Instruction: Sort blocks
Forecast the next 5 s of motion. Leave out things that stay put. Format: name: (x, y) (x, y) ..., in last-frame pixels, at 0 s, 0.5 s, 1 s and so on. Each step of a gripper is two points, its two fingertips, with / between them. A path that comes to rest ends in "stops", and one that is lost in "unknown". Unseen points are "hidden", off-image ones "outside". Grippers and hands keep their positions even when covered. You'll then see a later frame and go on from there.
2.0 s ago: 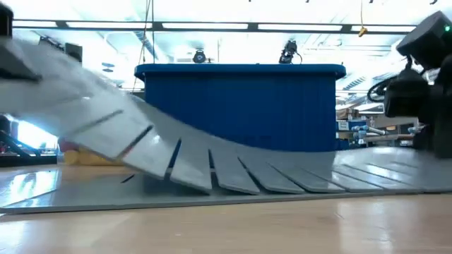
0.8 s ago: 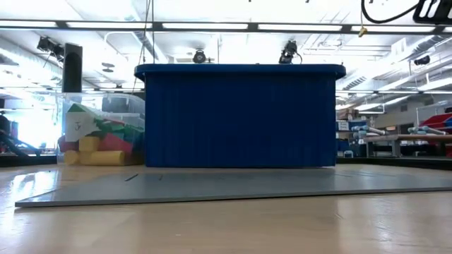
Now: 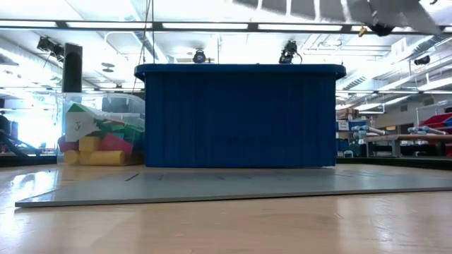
gray comb-slotted divider: (328, 1) hidden hidden (246, 47) (249, 41) (254, 32) (260, 23) (271, 17) (282, 11) (286, 11) (291, 15)
gray slotted sheet: (244, 183) (244, 183) (230, 182) (216, 180) (210, 180) stops
robot's left gripper: outside outside outside outside outside outside outside outside (146, 8)/(158, 9) (205, 37)/(207, 33) (215, 73)/(215, 70)

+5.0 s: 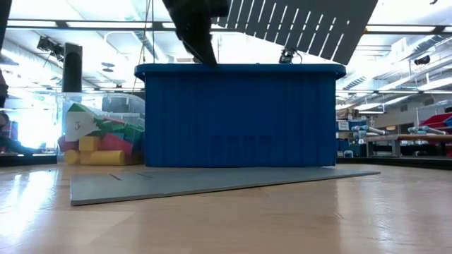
gray slotted sheet: (210, 180) (214, 179) (217, 190) (220, 201) (222, 210) (222, 210) (222, 210) (231, 210) (243, 209) stops
blue plastic bin: (240, 115) (254, 107) (278, 104) (301, 101) (321, 99) (322, 99) (322, 98) (306, 97) (280, 94) (270, 88) (275, 90)
clear tub of colored blocks: (108, 129) (108, 129) (108, 129) (108, 129) (108, 129) (108, 129) (108, 129) (107, 129) (103, 127) (87, 122) (85, 124)
robot's left gripper: (215, 73)/(215, 70) (248, 67)/(251, 65) (291, 63)/(295, 60) (325, 16)/(333, 4) (272, 2)/outside (214, 25)/(203, 14) (211, 36)/(189, 32) (217, 70)/(200, 70) (238, 56)/(231, 60) (274, 35)/(271, 39) (318, 30)/(318, 33)

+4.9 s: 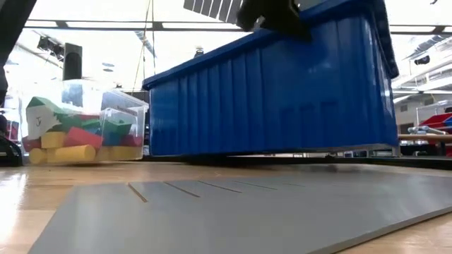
blue plastic bin: (274, 87) (278, 102) (277, 105) (276, 108) (275, 111) (271, 111) (278, 114) (280, 110) (274, 105) (261, 106) (257, 107)
robot's left gripper: (311, 28)/(311, 31) (335, 45)/(337, 51) (332, 50)/(337, 57) (349, 25)/(362, 33) (297, 27)/(301, 24) (234, 73)/(230, 74) (250, 68)/(249, 70) (256, 79)/(257, 80) (261, 70)/(264, 68) (257, 62)/(261, 60) outside

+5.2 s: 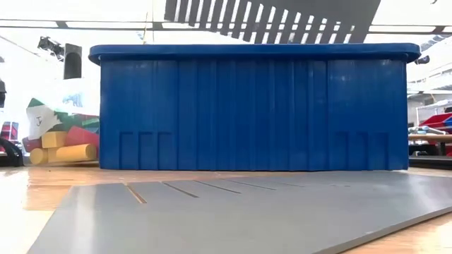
gray comb-slotted divider: (278, 12) (272, 6) (256, 1) hidden hidden hidden hidden hidden (222, 1) (230, 2) (236, 10)
robot's left gripper: outside outside outside outside outside outside outside outside outside (188, 11)/(188, 10) (168, 34)/(169, 34)

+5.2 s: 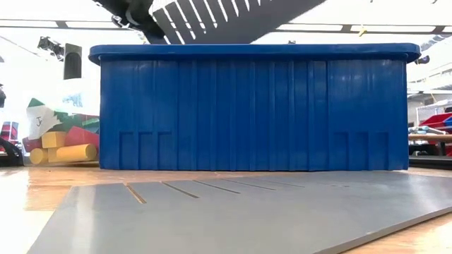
gray comb-slotted divider: (238, 13) (227, 30) (215, 46) (206, 60) (207, 59) (220, 61) (240, 52) (241, 49) (240, 49) (240, 47) (243, 39)
robot's left gripper: (164, 34)/(164, 34) (167, 12)/(167, 12) outside outside outside outside outside (162, 2)/(166, 7) (163, 23)/(164, 22) (166, 33)/(166, 33) (168, 19)/(168, 19)
robot's right gripper: outside outside (303, 19)/(302, 23) (302, 86)/(300, 86) (296, 92)/(296, 92) (294, 55)/(294, 55) (302, 21)/(302, 21) (301, 19)/(301, 19) (301, 19)/(301, 19) (301, 19)/(301, 19) (313, 10)/(313, 10)

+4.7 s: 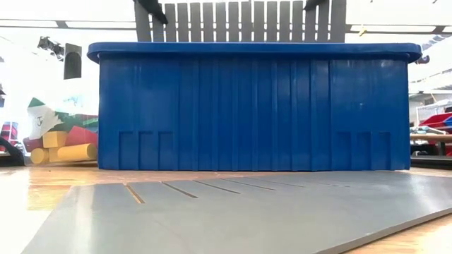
gray comb-slotted divider: (240, 42) (244, 37) (246, 48) (244, 47) (248, 33) (246, 35) (249, 30) (249, 29) (248, 29) (252, 25) (252, 26)
gray slotted sheet: (239, 210) (239, 210) (239, 210) (239, 210) (242, 209) (241, 209) (243, 209) (243, 209) (245, 209) (249, 208) (250, 207)
robot's left gripper: (167, 23)/(167, 22) (167, 20)/(167, 19) (168, 22)/(168, 22) (167, 22)/(167, 21) (165, 17)/(165, 16) (163, 17)/(163, 17) (160, 3)/(160, 2) (165, 6)/(165, 5) (165, 2)/(165, 1) (167, 5)/(167, 3) (168, 6)/(168, 5)
robot's right gripper: (306, 11)/(306, 11) (314, 11)/(314, 11) (314, 19)/(314, 19) (310, 14)/(310, 14) (319, 3)/(319, 3) (319, 8)/(319, 8) outside (324, 6)/(324, 6) (326, 2)/(326, 2) (331, 3)/(331, 3) (331, 3)/(331, 3)

